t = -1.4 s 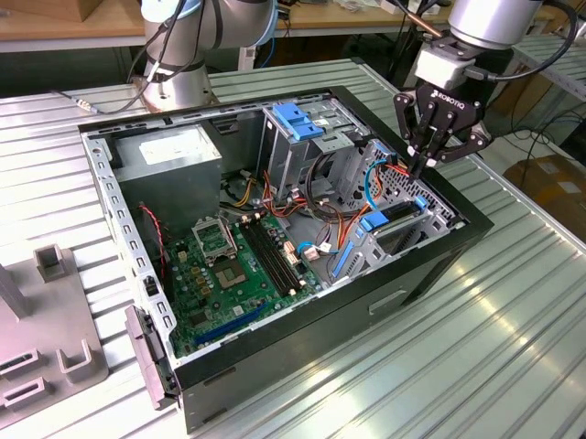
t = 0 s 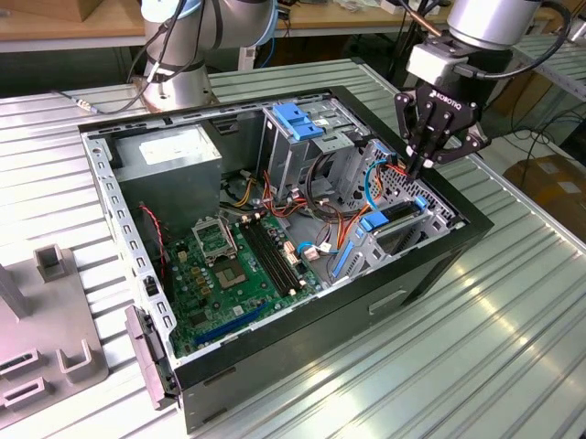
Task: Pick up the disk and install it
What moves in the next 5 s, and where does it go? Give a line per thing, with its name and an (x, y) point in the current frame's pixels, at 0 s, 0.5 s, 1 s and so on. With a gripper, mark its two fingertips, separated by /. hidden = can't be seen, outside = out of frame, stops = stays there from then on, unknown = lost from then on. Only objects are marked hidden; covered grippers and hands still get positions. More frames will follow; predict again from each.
multicolored SATA power cable: (394, 170) (393, 171) (392, 172) (391, 173) (391, 175) (391, 177) (390, 180) (390, 181) stops
gripper: (415, 169)/(418, 172) (413, 172)/(417, 174) (412, 173)/(416, 176) (414, 176)/(417, 179) (411, 177)/(414, 180) (413, 182)/(416, 185) (412, 185)/(415, 188) (410, 188)/(414, 191) (410, 189)/(413, 192) stops

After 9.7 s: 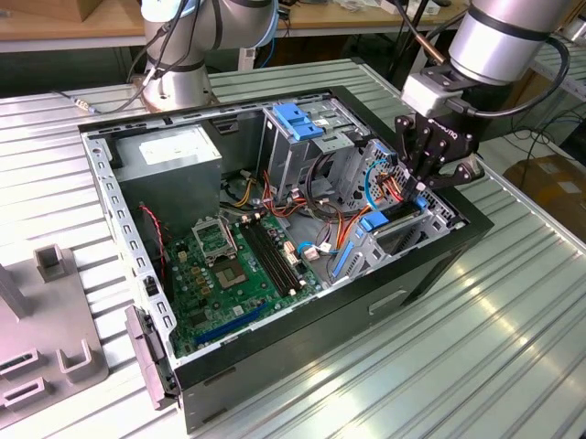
gripper: (412, 192)/(412, 192) (413, 189)/(413, 190) (414, 182)/(415, 182) (417, 176)/(417, 176) (418, 170)/(418, 170) (409, 160)/(410, 160) (399, 149)/(399, 149) (397, 148)/(397, 148) (394, 148)/(402, 154) (392, 147)/(400, 154) (390, 147)/(397, 153)

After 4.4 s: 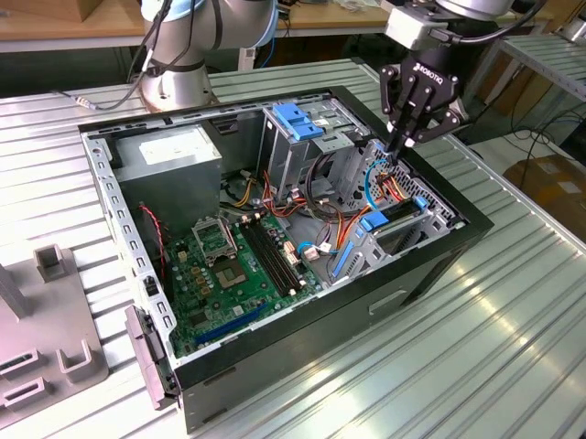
gripper: (393, 147)/(400, 154) (390, 147)/(397, 153) (389, 148)/(396, 154) (389, 151)/(396, 157) (390, 156)/(397, 162) (392, 160)/(396, 163) (390, 159)/(393, 162) (391, 161)/(395, 164) (395, 168)/(398, 170) stops

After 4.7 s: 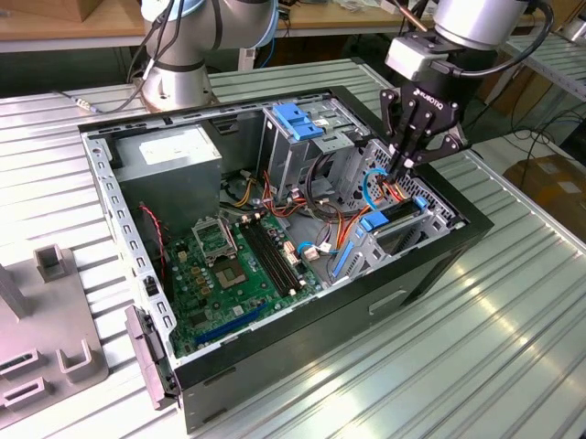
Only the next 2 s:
gripper: (396, 169)/(399, 172) (398, 172)/(401, 175) (401, 175)/(404, 178) (403, 178)/(406, 181) (403, 179)/(407, 182)

